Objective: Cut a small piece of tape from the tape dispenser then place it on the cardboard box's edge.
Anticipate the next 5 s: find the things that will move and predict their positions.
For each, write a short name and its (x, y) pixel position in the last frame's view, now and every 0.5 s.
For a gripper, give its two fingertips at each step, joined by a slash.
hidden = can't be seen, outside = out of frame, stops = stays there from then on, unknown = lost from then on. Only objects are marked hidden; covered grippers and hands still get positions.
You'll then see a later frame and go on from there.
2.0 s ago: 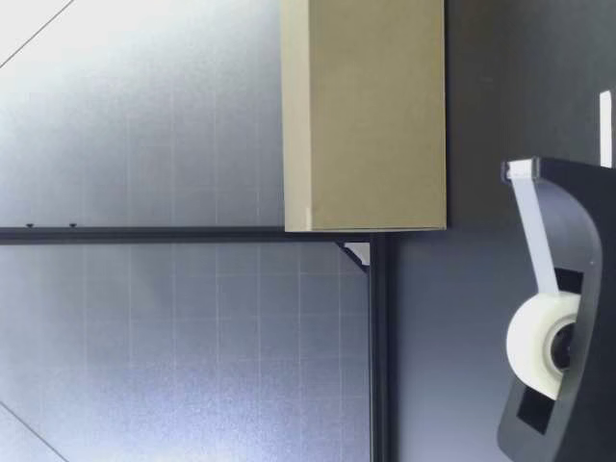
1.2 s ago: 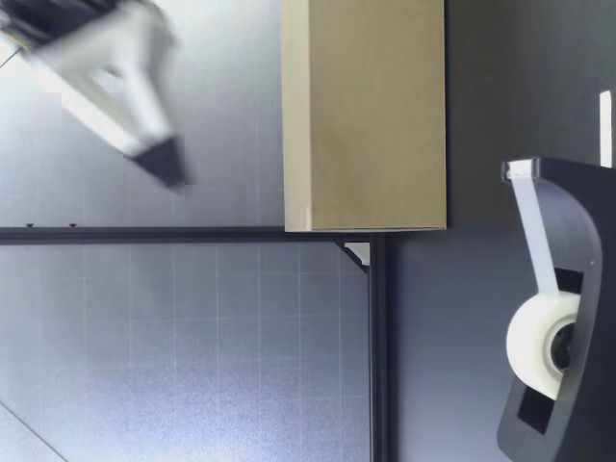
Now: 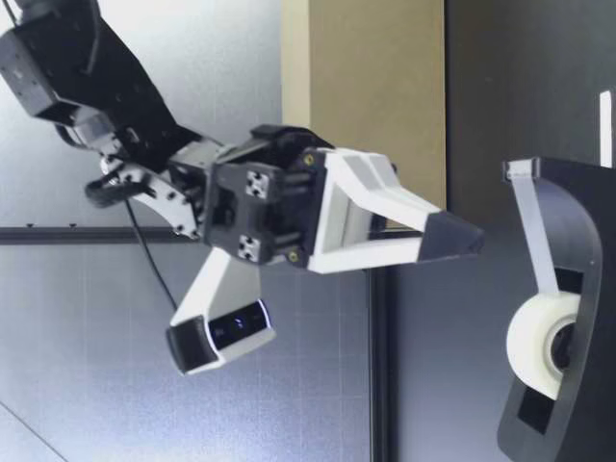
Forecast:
small piece of translucent tape: (530, 214) (530, 214) (530, 214) (526, 217) (512, 225) (491, 151) (500, 107) (595, 99) (405, 123) (271, 181) (227, 231)
robot's left gripper: outside outside outside outside outside outside outside outside outside (205, 413)/(194, 433) (219, 326)/(212, 332)
robot's right gripper: (446, 246)/(454, 243) (492, 239)/(515, 225) (489, 238)/(515, 225) (501, 233)/(508, 229) (483, 244)/(484, 243) (463, 174)/(464, 173) (474, 130)/(475, 129) (561, 122)/(562, 122) (372, 141)/(373, 141) (244, 194)/(244, 195) (206, 246)/(206, 246)

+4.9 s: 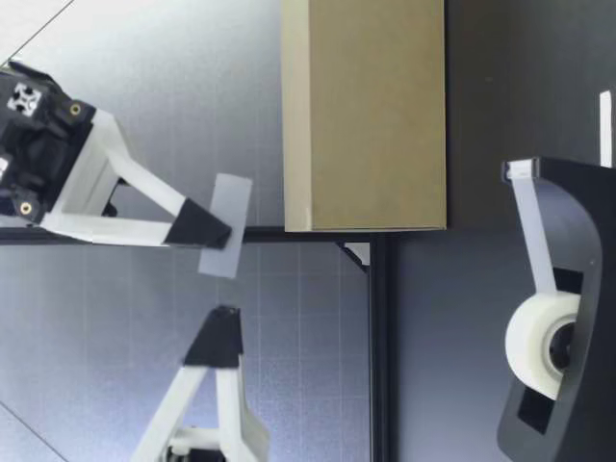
small piece of translucent tape: (225, 226) (236, 251) (238, 251) (244, 264) (250, 257) (260, 233) (284, 222) (302, 224) (306, 225) stops
robot's left gripper: (221, 335)/(213, 342) (219, 312)/(212, 315) (225, 312)/(224, 312) (225, 311)/(224, 312) (263, 292)/(262, 291) (271, 265)/(270, 264) (276, 256)/(275, 255) (300, 256)/(299, 256) (307, 259)/(305, 258) (307, 259)/(305, 258) (324, 276)/(287, 251)
robot's right gripper: (204, 239)/(205, 239) (213, 263)/(213, 263) (216, 263)/(216, 263) (228, 260)/(237, 261) (194, 209)/(201, 203) (214, 186)/(214, 176) (254, 193)/(254, 192) (273, 208)/(273, 207) (294, 206)/(294, 205) (295, 220)/(295, 219) (295, 220)/(295, 219)

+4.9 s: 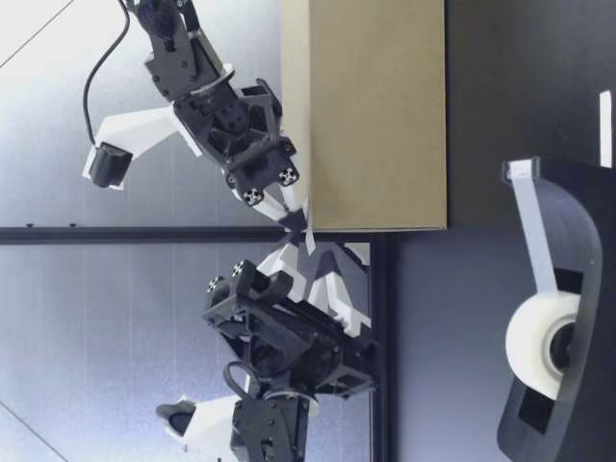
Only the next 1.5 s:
robot's left gripper: (326, 273)/(286, 246) (325, 308)/(292, 283) (227, 330)/(213, 319) (181, 339)/(173, 339)
robot's right gripper: (296, 220)/(296, 219) (227, 226)/(227, 226) (171, 210)/(171, 209) (112, 149)/(112, 149)

